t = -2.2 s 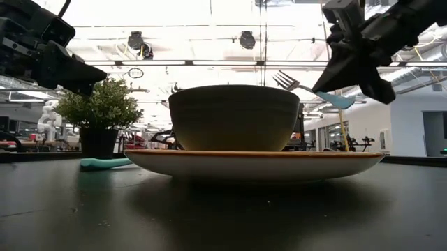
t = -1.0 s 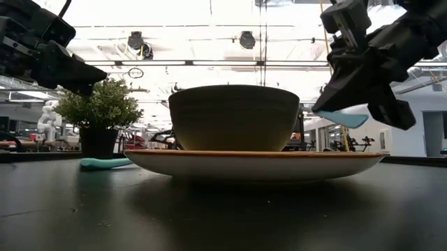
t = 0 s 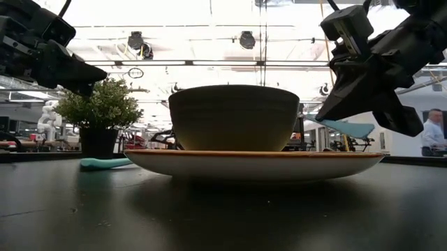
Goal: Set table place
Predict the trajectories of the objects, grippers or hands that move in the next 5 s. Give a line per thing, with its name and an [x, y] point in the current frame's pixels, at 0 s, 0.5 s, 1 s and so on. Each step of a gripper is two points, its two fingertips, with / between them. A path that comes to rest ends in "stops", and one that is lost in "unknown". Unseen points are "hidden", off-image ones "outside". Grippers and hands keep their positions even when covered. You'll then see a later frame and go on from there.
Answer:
fork with light blue handle: [331, 124] [330, 133] [328, 141] [327, 150] [327, 150] hidden hidden hidden hidden hidden hidden
white plate with orange rim: [254, 165] [254, 165] [254, 165] [254, 165] [254, 165] [255, 165] [256, 165] [257, 165] [258, 165] [264, 165] [266, 165]
gray ceramic bowl: [234, 120] [234, 120] [234, 120] [234, 120] [234, 120] [234, 120] [235, 120] [236, 120] [237, 120] [242, 120] [244, 120]
right gripper: [316, 120]/[319, 118] [316, 130]/[319, 128] [315, 140]/[318, 138] [314, 150]/[317, 148] [313, 151]/[316, 149] [313, 153]/[316, 151] [312, 154]/[315, 152] [312, 155]/[315, 153] [313, 155]/[316, 153] [315, 156]/[318, 154] [317, 156]/[319, 154]

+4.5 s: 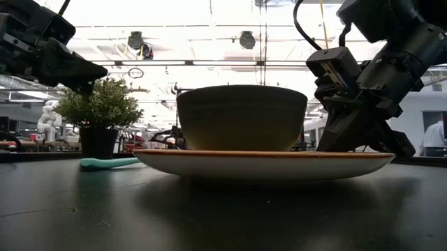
white plate with orange rim: [264, 165] [266, 165] [267, 165] [268, 165] [270, 165] [270, 165] [270, 165] [270, 165] [270, 165] [271, 165] [281, 166]
gray ceramic bowl: [242, 120] [244, 120] [245, 120] [245, 120] [247, 120] [247, 120] [247, 120] [247, 120] [247, 120] [248, 120] [256, 120]
right gripper: [315, 156]/[318, 154] [317, 156]/[319, 154] [317, 156]/[320, 154] [318, 157]/[320, 155] [318, 157]/[321, 155] [318, 157]/[321, 155] [318, 157]/[321, 155] [316, 157]/[321, 155] [316, 157]/[321, 155] [313, 157]/[323, 155] [319, 158]/[327, 155]

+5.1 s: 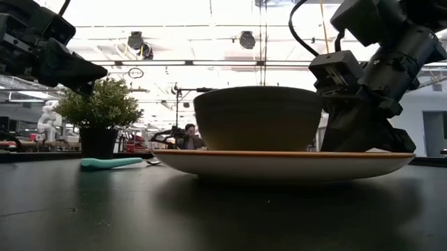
left gripper: [108, 71]/[105, 73] [108, 71]/[105, 73] [108, 71]/[105, 73] [108, 71]/[105, 73] [108, 71]/[105, 73] [108, 72]/[105, 73] [107, 75]/[105, 76] [105, 79]/[104, 80] [108, 67]/[107, 70] [110, 57]/[108, 60] [112, 55]/[111, 58]
right gripper: [321, 158]/[328, 155] [322, 148]/[313, 144] [323, 124]/[313, 122] [325, 105]/[316, 104] [328, 92]/[323, 92] [330, 80]/[330, 80] [331, 71]/[333, 72] stops

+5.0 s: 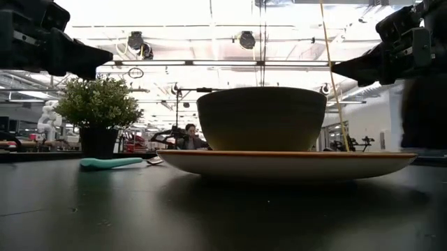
left gripper: [112, 55]/[111, 58] [113, 58]/[112, 60] [113, 59]/[112, 61] [116, 65]/[115, 67] [110, 72]/[109, 73] [98, 88]/[97, 85] [109, 60]/[106, 62] [149, 27]/[147, 32] [153, 54]/[154, 62] [122, 136]/[124, 133] [127, 152]/[113, 151]
right gripper: [330, 68]/[332, 69] [329, 64]/[331, 66] [328, 60]/[330, 62] [330, 46]/[332, 48] [328, 58]/[330, 59] [327, 54]/[329, 56] [326, 65]/[328, 66] [325, 67]/[327, 68] [325, 74]/[327, 75] stops

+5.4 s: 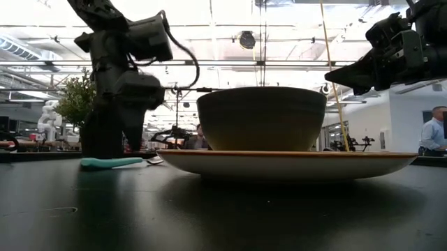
spoon with teal handle: [120, 162] [120, 162] [119, 162] [117, 162] [128, 156] [147, 144] [154, 141] [167, 117] [174, 83] [170, 79] [169, 74]
left gripper: [135, 152]/[116, 153] [130, 162]/[113, 159] [119, 167]/[113, 163] [114, 168]/[114, 165] [125, 161]/[124, 158] [144, 150]/[142, 147] [149, 147]/[147, 144] [168, 121]/[166, 119] [172, 93]/[170, 91] [169, 89]/[166, 87] [167, 84]/[165, 82]

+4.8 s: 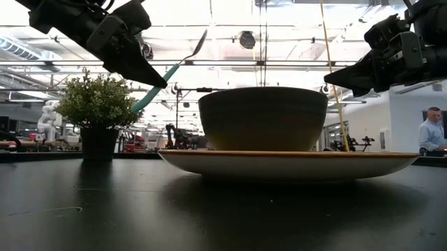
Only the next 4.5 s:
spoon with teal handle: [168, 76] [169, 72] [179, 23] [180, 16] [188, 14] [197, 11] [197, 17] [195, 25] [196, 38] [204, 69]
left gripper: [166, 86]/[163, 84] [169, 81]/[166, 79] [179, 28]/[182, 33] [179, 21]/[182, 26] [188, 17]/[191, 23] [198, 13]/[199, 20] [196, 22]/[196, 27] [191, 33]/[191, 36] [187, 47]/[187, 49] [187, 74]/[191, 75]

